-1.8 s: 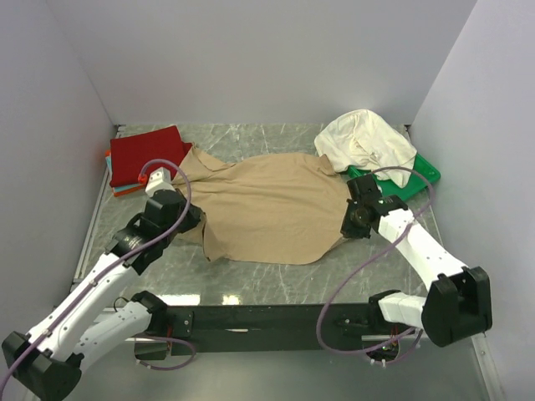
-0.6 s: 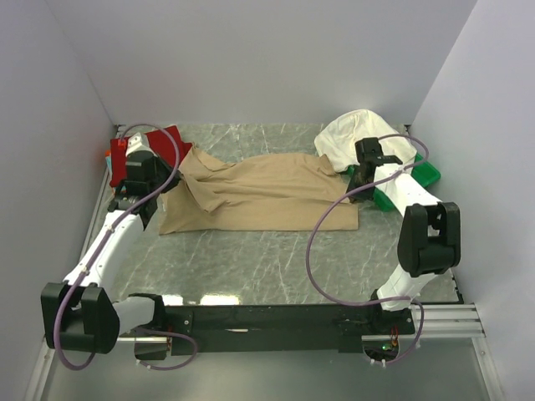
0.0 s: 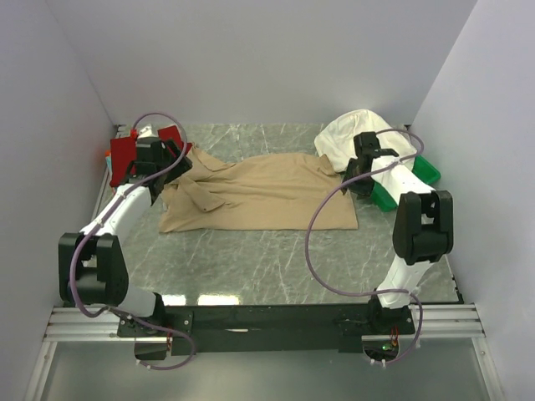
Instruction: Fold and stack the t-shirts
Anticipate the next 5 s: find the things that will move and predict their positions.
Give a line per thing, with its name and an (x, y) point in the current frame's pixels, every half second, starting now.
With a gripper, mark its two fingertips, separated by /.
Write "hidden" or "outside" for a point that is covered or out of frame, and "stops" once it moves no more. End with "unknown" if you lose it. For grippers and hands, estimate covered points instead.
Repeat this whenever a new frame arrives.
tan t-shirt: (258, 193) (258, 193) (258, 193) (258, 197) (259, 204) (260, 206) (260, 206) (262, 209) (264, 214) stops
robot's left gripper: (175, 171)/(190, 161) (176, 196)/(195, 183) (185, 213)/(203, 200) (183, 217)/(201, 204) (179, 228)/(196, 212) (176, 228)/(194, 212) (178, 232)/(195, 215) (173, 242)/(190, 224) (170, 245)/(187, 227) (169, 245)/(186, 227) (166, 238)/(183, 220)
robot's right gripper: (345, 193)/(358, 197) (318, 191)/(332, 194) (301, 208)/(313, 210) (302, 213)/(314, 215) (308, 231)/(319, 233) (287, 218)/(298, 218) (275, 238)/(286, 238) (278, 242)/(289, 242) (282, 251)/(293, 251) (267, 235)/(279, 234) (216, 240)/(226, 236)

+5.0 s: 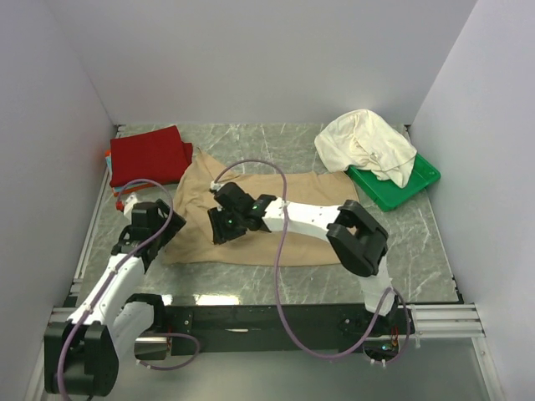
robot's left gripper: (165, 236)/(182, 218) (165, 234)/(177, 220) (170, 224)/(175, 218) (171, 218)/(171, 218) (168, 215)/(168, 215) (169, 212)/(169, 212) (164, 212)/(165, 212) (152, 213)/(163, 203) (155, 208)/(170, 195) (168, 218)/(181, 205) (162, 218)/(175, 204)
robot's right gripper: (214, 241)/(225, 237) (207, 241)/(218, 235) (208, 242)/(218, 236) (214, 240)/(218, 238) (216, 239)/(217, 238) (223, 225)/(224, 224) (231, 218)/(232, 218) (230, 217)/(238, 215) (235, 206)/(245, 204) (235, 231)/(245, 229) (237, 237)/(247, 235)

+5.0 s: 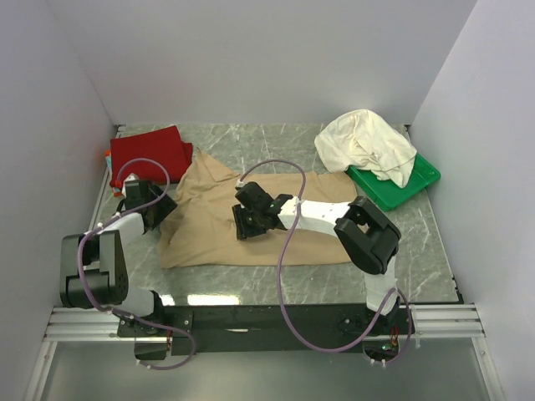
tan t-shirt: (262, 218) (262, 218) (262, 218) (262, 218) (261, 221) (260, 229) (259, 238) (260, 241) (265, 243) stops
robot's left gripper: (161, 218)/(175, 204) (157, 218)/(172, 204) (182, 204)/(199, 193) (211, 216)/(227, 207) (209, 224)/(224, 213) (198, 242)/(214, 230) (199, 238)/(216, 226) (206, 235)/(224, 225) (219, 233)/(237, 225) (214, 243)/(233, 234) (209, 211)/(231, 201)
robot's right gripper: (237, 238)/(247, 235) (237, 238)/(247, 235) (259, 222)/(270, 220) (287, 223)/(297, 223) (286, 231)/(296, 232) (282, 248)/(292, 249) (293, 249)/(305, 249) (300, 247)/(311, 248) (313, 247)/(325, 249) (320, 249)/(331, 252) (340, 204)/(351, 209)

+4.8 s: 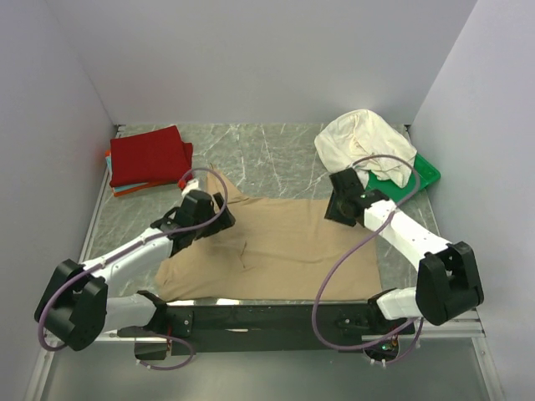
robot's left gripper: (211, 228)/(233, 218) (205, 195)/(225, 185) (205, 191)/(224, 181) (205, 187)/(224, 177) (203, 186)/(222, 176) (204, 178)/(223, 168) (205, 173)/(223, 163) (208, 169)/(223, 162) (213, 170)/(219, 167) (209, 174)/(209, 174) (195, 172)/(195, 172)
robot's right gripper: (330, 217)/(341, 220) (355, 200)/(365, 204) (360, 199)/(371, 203) (361, 200)/(371, 204) (366, 202)/(369, 203) (368, 204)/(368, 204) (369, 202)/(369, 202) (369, 202)/(369, 202) (367, 203)/(367, 203) (365, 202)/(370, 204) (363, 202)/(372, 205)

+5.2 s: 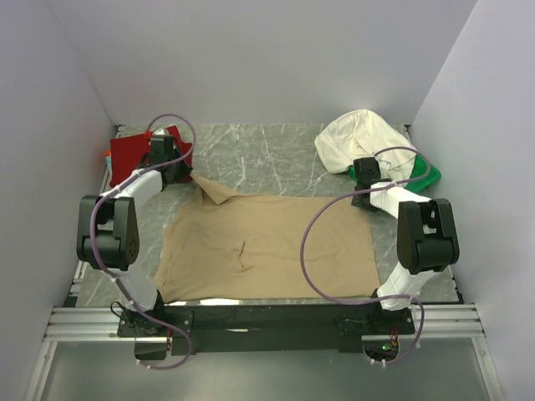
tan t-shirt: (265, 245) (264, 244) (264, 244) (264, 244) (264, 244) (264, 242) (263, 227) (263, 224) (262, 230) (262, 238) (262, 239)
robot's left gripper: (190, 170)/(190, 170) (188, 169)/(188, 169) (188, 170)/(188, 170) (189, 170)/(189, 170) (190, 169)/(190, 169) (190, 162)/(190, 162) (192, 144)/(192, 144) (189, 146)/(189, 146) (179, 176)/(179, 176) (177, 200)/(177, 200) (176, 205)/(176, 205)
robot's right gripper: (360, 205)/(370, 208) (356, 198)/(368, 201) (352, 196)/(363, 198) (357, 197)/(359, 198) (358, 198)/(358, 198) (358, 196)/(358, 196) (356, 178)/(356, 178) (354, 177)/(354, 177) (353, 193)/(353, 193) (361, 208)/(361, 208) (364, 214)/(364, 214)

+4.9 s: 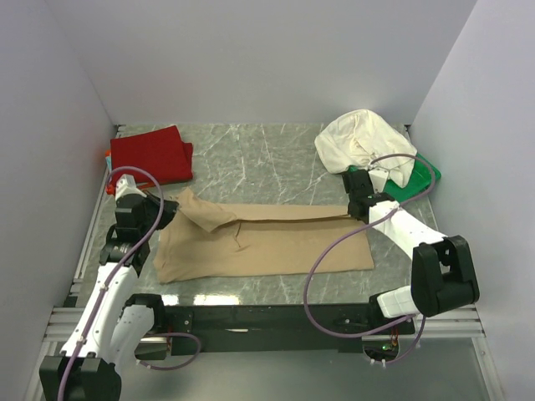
robot's left gripper: (176, 203)/(176, 203) (178, 212)/(178, 212) (180, 213)/(180, 213) (182, 213)/(182, 213) (185, 202)/(185, 202) (187, 201)/(187, 201) (187, 201)/(187, 201) (188, 200)/(188, 200) (188, 200)/(188, 200) (188, 200)/(188, 200) (183, 202)/(183, 202)
robot's right gripper: (363, 213)/(363, 213) (366, 218)/(366, 218) (358, 211)/(379, 219) (308, 208)/(326, 209) (225, 229)/(240, 223) (205, 235)/(218, 228) (205, 239)/(217, 234) (211, 236)/(217, 233) (209, 237)/(216, 234) (213, 235)/(214, 235) (215, 231)/(215, 231)

